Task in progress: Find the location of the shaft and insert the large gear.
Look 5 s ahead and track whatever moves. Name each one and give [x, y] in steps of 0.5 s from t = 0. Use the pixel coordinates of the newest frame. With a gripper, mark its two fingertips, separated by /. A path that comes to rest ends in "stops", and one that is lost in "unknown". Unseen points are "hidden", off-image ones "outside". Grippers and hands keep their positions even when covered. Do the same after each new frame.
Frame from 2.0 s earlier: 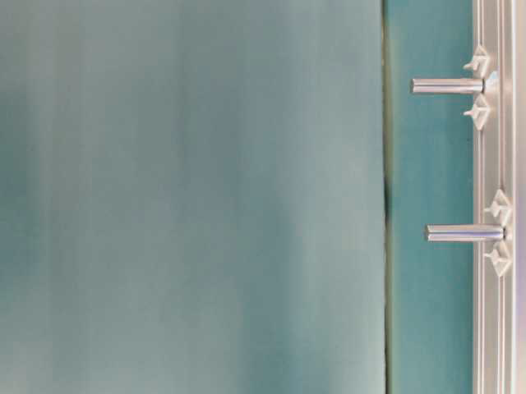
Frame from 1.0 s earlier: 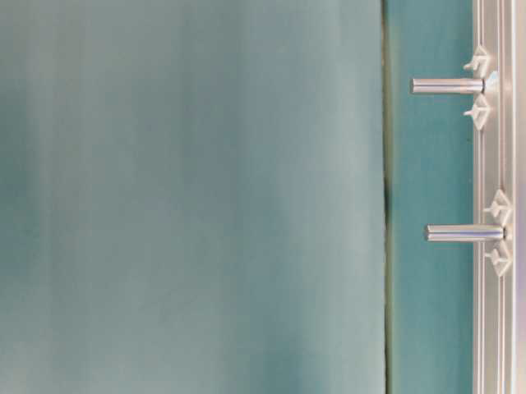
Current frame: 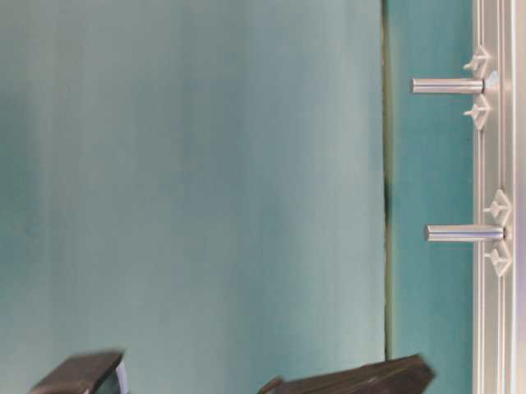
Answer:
robot's left gripper: [413, 366]/[415, 369] [460, 330]/[463, 332] [524, 303]/outside outside outside outside outside outside outside outside outside

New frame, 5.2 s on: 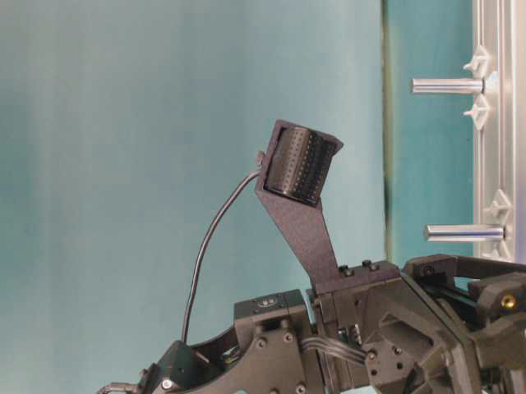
large blue gear: hidden hidden [518, 267] [469, 224] [388, 187] [323, 145] [346, 120] [369, 96] [391, 81] [405, 82] [411, 82]
robot's left gripper: outside outside [524, 245]/outside [404, 206]/[443, 216] [334, 173]/[357, 179] [281, 134]/[297, 135] [289, 101]/[308, 99] [318, 80]/[341, 74] [356, 75]/[384, 67] [370, 75]/[400, 66] [367, 77]/[396, 67]

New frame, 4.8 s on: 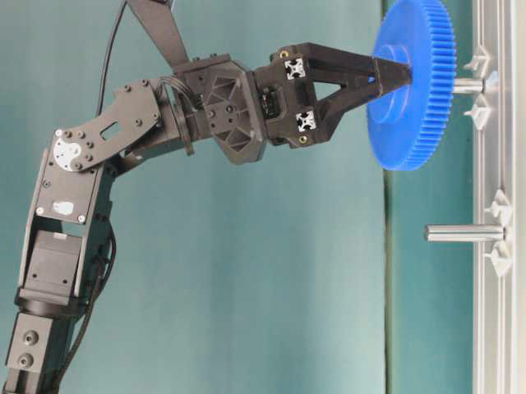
large blue gear: [412, 82] [410, 83] [409, 86] [410, 84] [411, 83] [436, 83] [467, 84] stops
robot's left gripper: [369, 74]/[398, 64] [366, 79]/[395, 70] [368, 94]/[396, 86] [369, 93]/[396, 85] [368, 81]/[398, 71] [357, 78]/[392, 65] [358, 78]/[392, 66] [357, 78]/[392, 66] [354, 76]/[388, 63] [356, 69]/[391, 56] [355, 66]/[390, 51]

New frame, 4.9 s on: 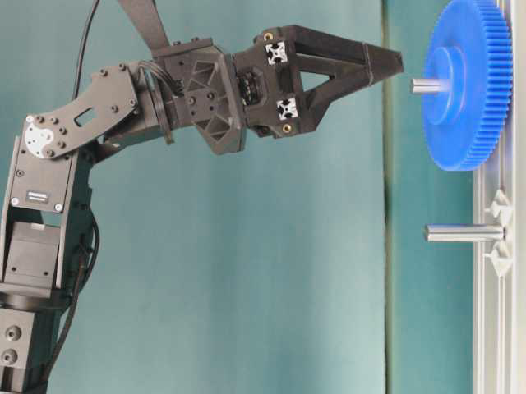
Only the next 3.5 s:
robot's left gripper: [359, 65]/[395, 51] [315, 66]/[342, 50] [307, 69]/[333, 53] [308, 69]/[334, 53] [307, 69]/[333, 53] [308, 69]/[334, 53] stops

